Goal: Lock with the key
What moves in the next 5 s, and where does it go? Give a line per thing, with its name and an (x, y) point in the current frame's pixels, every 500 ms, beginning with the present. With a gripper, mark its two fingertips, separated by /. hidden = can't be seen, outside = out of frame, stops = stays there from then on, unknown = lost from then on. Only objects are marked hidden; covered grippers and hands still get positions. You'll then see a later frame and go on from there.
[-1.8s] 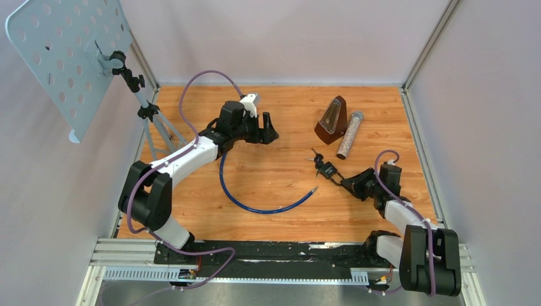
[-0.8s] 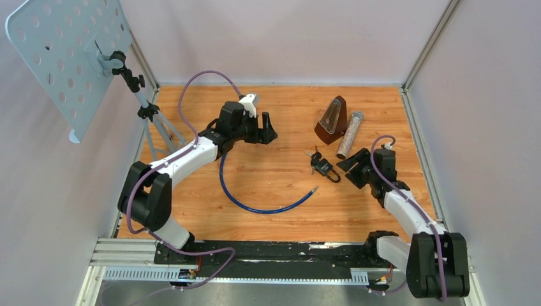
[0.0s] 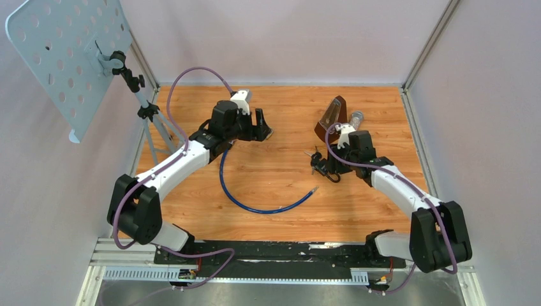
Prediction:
black padlock: (327, 170) (327, 170) (327, 170) (314, 169) (297, 164) (284, 162) (276, 153) (272, 149) (273, 139) (273, 132) (269, 132)
bunch of black-headed keys: (315, 159) (315, 159) (315, 159) (302, 164) (283, 160) (271, 162) (261, 157) (258, 154) (256, 148) (253, 145) (249, 146)
robot's left gripper: (253, 128)/(270, 130) (250, 128)/(267, 130) (247, 127)/(265, 129) (246, 124)/(263, 129) (267, 136)/(274, 153) (279, 147)/(278, 162) (281, 150)/(277, 163) (279, 153)/(277, 159) (277, 143)/(278, 148) (277, 133)/(278, 136) (273, 132)/(274, 135)
robot's right gripper: (326, 167)/(335, 164) (324, 177)/(331, 174) (328, 180)/(329, 179) (319, 171)/(320, 170) (304, 167)/(305, 166) (295, 165)/(295, 164) (289, 157)/(289, 156) (285, 152)/(285, 151) (285, 153)/(288, 139) (282, 138)/(284, 128) (281, 132)/(282, 130)

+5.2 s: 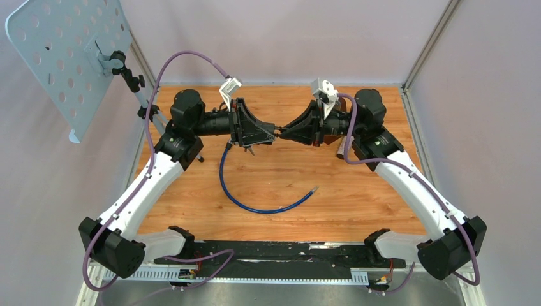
black padlock: (269, 132) (270, 132) (271, 133) (272, 131) (271, 126) (270, 122) (271, 120) (274, 127) (274, 128) (271, 128) (266, 125)
bunch of black-headed keys: (249, 146) (253, 148) (256, 149) (256, 147) (251, 143) (247, 138) (249, 137) (251, 139) (249, 139) (247, 139) (243, 136)
robot's left gripper: (273, 132)/(274, 136) (271, 129)/(273, 136) (272, 127)/(273, 138) (274, 125)/(274, 136) (276, 121)/(275, 128) (275, 118)/(275, 125) (275, 117)/(275, 122) (275, 122)/(275, 126) (274, 123)/(275, 126) (274, 125)/(274, 128) (270, 121)/(270, 124)
robot's right gripper: (281, 133)/(282, 130) (282, 131)/(282, 129) (282, 130)/(282, 128) (282, 124)/(282, 122) (281, 119)/(281, 117) (280, 114)/(280, 113) (278, 113)/(279, 111) (288, 120)/(295, 108) (290, 129)/(293, 122) (286, 129)/(286, 128) (275, 125)/(276, 124)

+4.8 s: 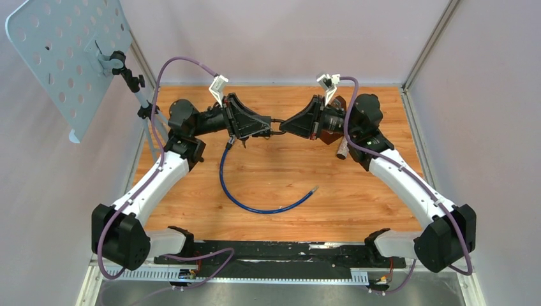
black padlock: (267, 127) (264, 120) (263, 114) (262, 104) (260, 97) (263, 93) (273, 90) (286, 104) (290, 123) (287, 118) (284, 110)
bunch of black-headed keys: (243, 138) (242, 133) (242, 129) (244, 119) (246, 113) (250, 109) (259, 104) (270, 116) (271, 134) (269, 131) (267, 125)
robot's left gripper: (271, 122)/(271, 126) (268, 117)/(269, 120) (266, 114)/(268, 116) (266, 101)/(269, 103) (265, 95)/(269, 97) (269, 90)/(273, 92) (279, 89)/(284, 92) (292, 101)/(296, 104) (295, 119)/(297, 121) (291, 114)/(293, 113) (287, 103)/(287, 101)
robot's right gripper: (278, 127)/(278, 126) (271, 119)/(272, 118) (268, 113)/(268, 112) (265, 101)/(266, 101) (263, 95)/(264, 94) (265, 89)/(267, 88) (273, 88)/(276, 88) (290, 103)/(293, 103) (296, 123)/(300, 123) (301, 114)/(313, 114) (293, 109)/(300, 113)

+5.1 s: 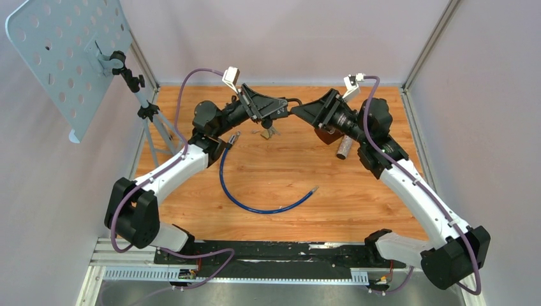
black padlock: (283, 108) (282, 109) (281, 111) (282, 118) (286, 129) (285, 133) (284, 132) (288, 133) (296, 129) (314, 123) (313, 143)
bunch of black-headed keys: (267, 124) (265, 126) (261, 129) (261, 136) (265, 147) (265, 150) (265, 150) (265, 148) (264, 151) (259, 151) (280, 154)
robot's left gripper: (287, 103)/(287, 101) (286, 104)/(286, 102) (284, 109)/(284, 109) (276, 116)/(276, 122) (273, 126)/(270, 138) (274, 135)/(273, 139) (274, 140)/(274, 140) (272, 140)/(272, 140) (269, 141)/(269, 141) (260, 142)/(260, 142) (284, 149)/(284, 149)
robot's right gripper: (291, 109)/(297, 113) (287, 105)/(288, 106) (287, 105)/(287, 106) (291, 109)/(291, 108) (293, 123)/(293, 122) (290, 125)/(290, 124) (288, 123)/(289, 122) (296, 122)/(296, 121) (305, 121)/(305, 120) (321, 111)/(323, 110) (315, 138)/(316, 138)

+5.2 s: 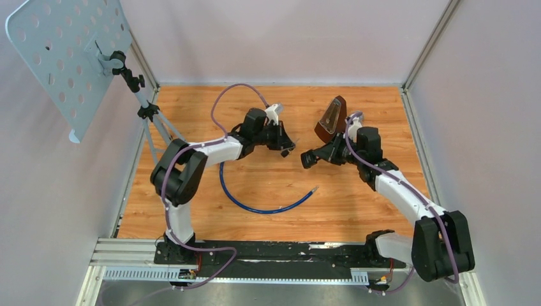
bunch of black-headed keys: (287, 150) (300, 150) (296, 150) stops
robot's left gripper: (294, 145)/(294, 145) (301, 146)/(301, 146) (287, 146)/(299, 147) (263, 132)/(281, 134) (229, 138)/(251, 139) (220, 146)/(236, 149) (222, 145)/(233, 146) (229, 144)/(233, 145) (240, 137)/(244, 138) (249, 127)/(253, 129) (252, 126)/(255, 129)
robot's right gripper: (314, 152)/(315, 152) (308, 160)/(310, 160) (304, 153)/(306, 154) (313, 149)/(324, 157) (323, 144)/(333, 151) (318, 151)/(327, 157) (318, 150)/(327, 156) (315, 148)/(325, 155) (296, 141)/(304, 148) (264, 122)/(271, 127) (254, 112)/(261, 116)

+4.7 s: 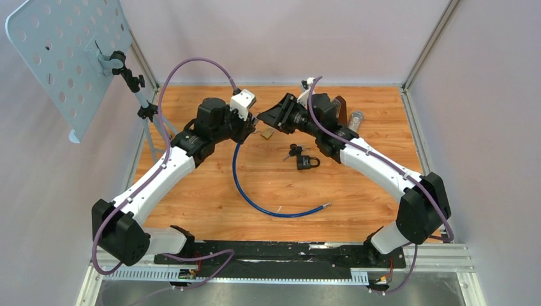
blue cable lock: (262, 185) (261, 185) (261, 185) (262, 185) (264, 185) (268, 180) (271, 177) (266, 159) (252, 114) (231, 82) (232, 80)
robot's left gripper: (251, 126)/(254, 128) (251, 127)/(254, 129) (250, 125)/(253, 128) (252, 126)/(255, 129) (246, 121)/(262, 134) (259, 122)/(268, 134) (269, 130)/(269, 130) (262, 110)/(262, 110) (249, 68)/(250, 68) (230, 41)/(230, 41) (228, 39)/(228, 39)
robot's right gripper: (259, 116)/(265, 120) (253, 113)/(261, 116) (256, 118)/(265, 120) (252, 120)/(259, 122) (255, 119)/(259, 120) (269, 108)/(272, 107) (268, 111)/(270, 110) (273, 110)/(282, 109) (294, 109)/(300, 118) (287, 121)/(292, 138) (267, 134)/(272, 150)

